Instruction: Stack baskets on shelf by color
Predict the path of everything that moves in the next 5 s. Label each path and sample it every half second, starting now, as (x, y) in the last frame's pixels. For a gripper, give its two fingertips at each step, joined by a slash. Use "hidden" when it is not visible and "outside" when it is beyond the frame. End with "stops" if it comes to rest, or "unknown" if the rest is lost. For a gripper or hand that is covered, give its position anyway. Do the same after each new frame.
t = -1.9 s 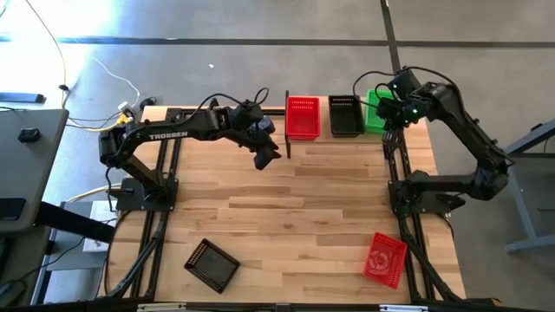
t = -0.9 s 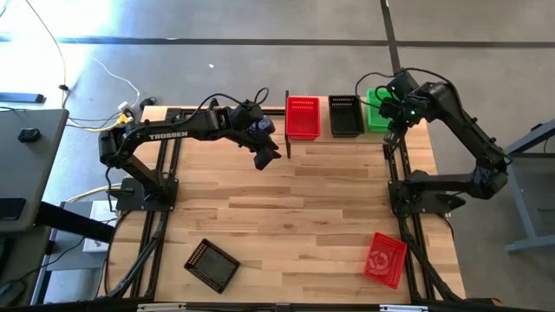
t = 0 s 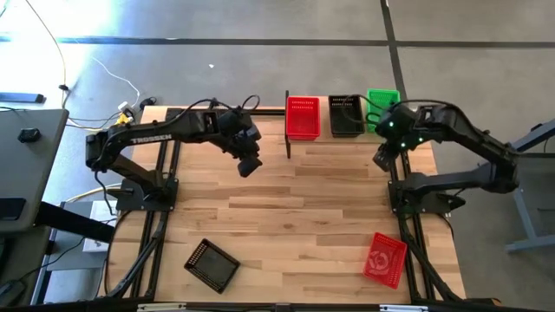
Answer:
red plastic basket: (385, 260) (385, 260) (385, 260) (385, 260) (385, 260) (385, 260) (385, 260) (376, 256) (360, 250) (345, 244) (319, 231)
robot's left gripper: (259, 156)/(262, 164) (256, 174)/(257, 184) (252, 196)/(251, 206) (246, 213)/(244, 224) (246, 216)/(243, 226) (248, 212)/(246, 222) (248, 209)/(247, 220) (249, 209)/(248, 220) (266, 210)/(265, 221) (272, 210)/(268, 221) (273, 215)/(267, 227)
robot's right gripper: (378, 154)/(381, 149) (376, 170)/(381, 166) (377, 191)/(381, 187) (376, 221)/(381, 216) (383, 234)/(386, 228) (391, 236)/(393, 229) (387, 242)/(389, 236) (386, 240)/(388, 234) (389, 241)/(389, 240) (362, 234)/(362, 234) (337, 219)/(337, 219)

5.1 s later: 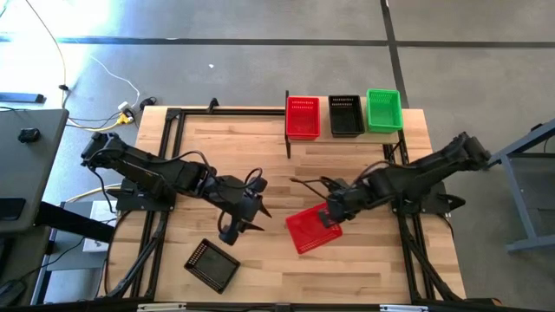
red plastic basket: (314, 228) (295, 224) (289, 220) (284, 216) (281, 213) (278, 210) (279, 194) (285, 159) (281, 104) (295, 91) (301, 101)
robot's left gripper: (272, 218)/(265, 230) (266, 222)/(259, 233) (268, 216)/(262, 226) (265, 215)/(261, 221) (260, 222)/(260, 222) (258, 224)/(258, 224) (262, 215)/(262, 215) (275, 180)/(275, 180) (280, 129)/(280, 129) (292, 115)/(292, 115) (298, 122)/(298, 122)
robot's right gripper: (331, 218)/(331, 218) (312, 212)/(312, 212) (304, 207)/(304, 207) (299, 208)/(299, 208) (296, 207)/(296, 207) (293, 201)/(299, 197) (298, 176)/(304, 172) (312, 146)/(318, 142) (318, 136)/(324, 130) (332, 105)/(340, 100) (334, 104)/(342, 100)

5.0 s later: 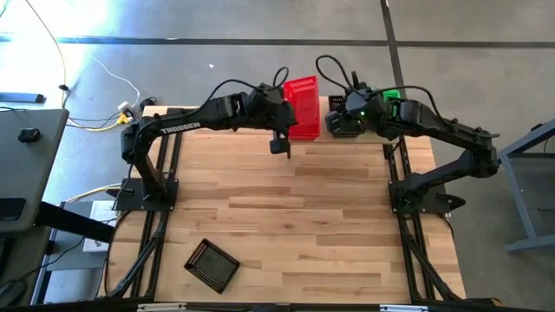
red plastic basket: (301, 101) (303, 111) (303, 111) (303, 113) stops
robot's left gripper: (298, 122)/(298, 122) (300, 130)/(300, 130) (298, 133)/(298, 133) (298, 128)/(298, 128) (298, 124)/(299, 131) (288, 115)/(290, 125) (258, 133)/(259, 143) (235, 162)/(237, 172) (212, 201)/(215, 210) (194, 221)/(199, 229) (190, 237)/(195, 244)
robot's right gripper: (334, 104)/(342, 100) (335, 105)/(342, 101) (335, 106)/(343, 102) (335, 109)/(343, 105) (336, 110)/(344, 105) (335, 113)/(342, 108) (331, 119)/(338, 115) (326, 128)/(333, 124) (322, 144)/(329, 140) (325, 159)/(332, 155) (318, 172)/(325, 167)

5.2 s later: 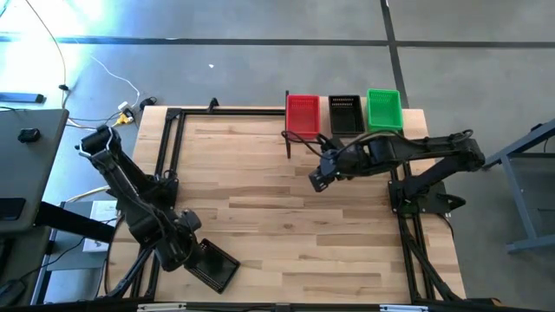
black plastic basket: (212, 265) (212, 265) (223, 263) (233, 261) (244, 254) (259, 223) (272, 197) (281, 183) (281, 183) (284, 181) (291, 180)
robot's left gripper: (192, 240)/(197, 247) (194, 243)/(200, 251) (199, 251)/(202, 255) (210, 250)/(210, 250) (237, 232)/(237, 232) (250, 200)/(250, 200) (259, 183)/(259, 183) (269, 170)/(269, 170) (268, 172)/(269, 173) (268, 170)/(268, 170) (265, 164)/(270, 168)
robot's right gripper: (317, 172)/(323, 168) (314, 178)/(320, 173) (314, 183)/(320, 178) (314, 190)/(319, 185) (309, 199)/(312, 191) (306, 208)/(304, 198) (301, 209)/(295, 200) (303, 205)/(297, 197) (304, 202)/(299, 195) (301, 199)/(301, 199) (303, 199)/(303, 199)

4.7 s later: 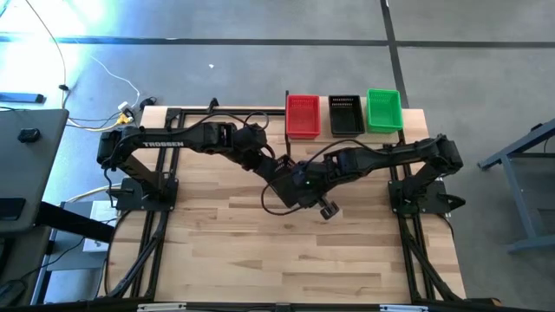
black plastic basket: (287, 180) (293, 180) (304, 187) (317, 197) (330, 179) (342, 140) (354, 101) (356, 92) (350, 101) (346, 110) (346, 111)
robot's left gripper: (266, 168)/(269, 169) (264, 160)/(270, 164) (261, 144)/(265, 149) (259, 140)/(261, 147) (257, 136)/(259, 143) (255, 128)/(258, 134) (253, 123)/(257, 128) (251, 119)/(255, 124) stops
robot's right gripper: (301, 199)/(301, 199) (304, 201)/(304, 201) (307, 203)/(307, 203) (318, 223)/(318, 223) (332, 208)/(332, 208) (347, 153)/(347, 153) (357, 118)/(357, 118) (353, 121)/(353, 121) (348, 127)/(348, 127) stops

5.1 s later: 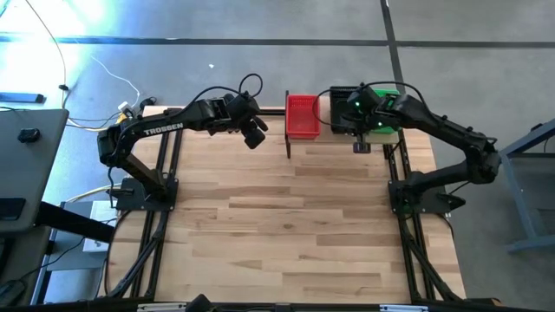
robot's left gripper: (250, 118)/(254, 123) (250, 118)/(254, 123) (250, 118)/(254, 123) (250, 118)/(254, 123) (250, 118)/(254, 123) (250, 118)/(254, 123) (250, 118)/(254, 123) (250, 118)/(254, 123) (251, 120)/(255, 126) (248, 129)/(252, 134) (234, 145)/(238, 151)
robot's right gripper: (347, 129)/(347, 129) (345, 128)/(345, 128) (346, 129)/(347, 123) (349, 127)/(349, 120) (350, 124)/(352, 117) (348, 126)/(349, 119) (345, 128)/(346, 121) (345, 125)/(346, 118) (345, 119)/(347, 112) (339, 118)/(342, 112) (322, 123)/(326, 117)

